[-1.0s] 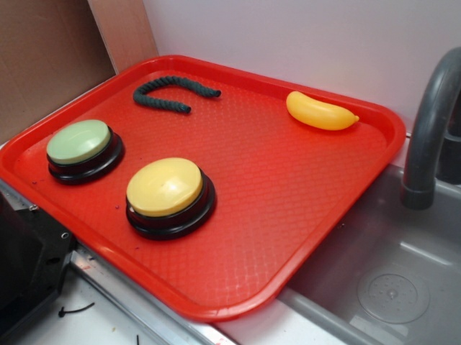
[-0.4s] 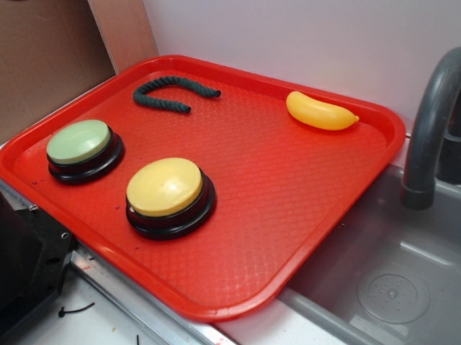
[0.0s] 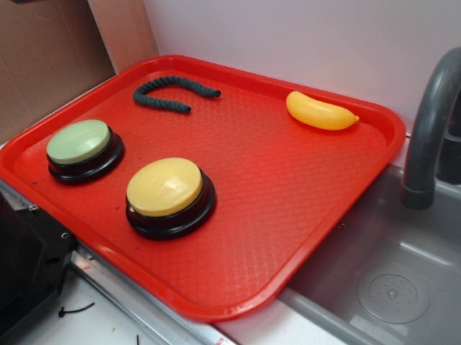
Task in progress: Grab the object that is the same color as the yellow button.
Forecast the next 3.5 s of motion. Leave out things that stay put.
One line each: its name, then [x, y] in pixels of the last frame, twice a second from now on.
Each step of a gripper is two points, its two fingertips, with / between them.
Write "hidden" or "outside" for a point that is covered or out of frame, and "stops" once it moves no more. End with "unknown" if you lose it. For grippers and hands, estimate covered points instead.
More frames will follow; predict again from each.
yellow toy banana: [321, 112] [321, 112] [321, 112] [315, 116] [313, 121] hidden hidden hidden
robot's right gripper: outside [167, 44]/[230, 11] [253, 88]/[310, 64] [274, 116]/[327, 99] [273, 130]/[325, 117] [278, 130]/[313, 123] [250, 83]/[288, 79] [172, 4]/outside

